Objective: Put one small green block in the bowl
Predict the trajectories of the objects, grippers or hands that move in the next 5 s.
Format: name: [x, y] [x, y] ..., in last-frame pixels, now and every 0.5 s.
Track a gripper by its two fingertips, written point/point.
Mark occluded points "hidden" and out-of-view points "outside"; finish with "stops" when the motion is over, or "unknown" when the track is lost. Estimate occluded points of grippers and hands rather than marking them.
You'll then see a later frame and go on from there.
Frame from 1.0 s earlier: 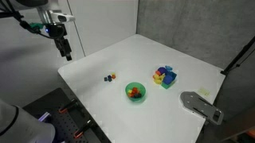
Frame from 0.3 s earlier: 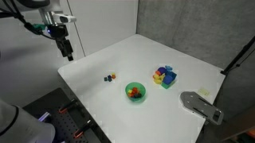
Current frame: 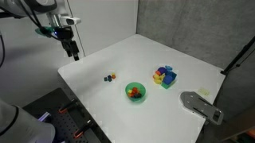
small dark green block: [106, 79] [106, 79] [106, 79] [106, 79] [106, 79] [106, 79] [106, 79] [106, 79] [106, 79] [107, 78] [111, 73]
gripper: [77, 61]/[71, 57] [87, 61]/[80, 57] [95, 64]/[89, 59] [99, 71]/[93, 66] [102, 75]/[97, 70] [104, 78]/[100, 73] [105, 81]/[102, 75] [106, 82]/[104, 75] [107, 81]/[105, 77] [108, 78]/[107, 76] [111, 74]/[111, 72]

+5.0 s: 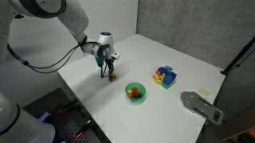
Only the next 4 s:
small dark green block: [111, 73] [120, 74] [125, 79] [129, 84] [132, 88] stops
gripper: [111, 74]/[111, 72] [120, 74]/[119, 72] [129, 81]/[128, 78] [132, 85]/[132, 83] [133, 87]/[131, 80] [127, 81]/[123, 74] [119, 73]/[114, 68] [113, 66]/[106, 61] [107, 54]/[99, 50]

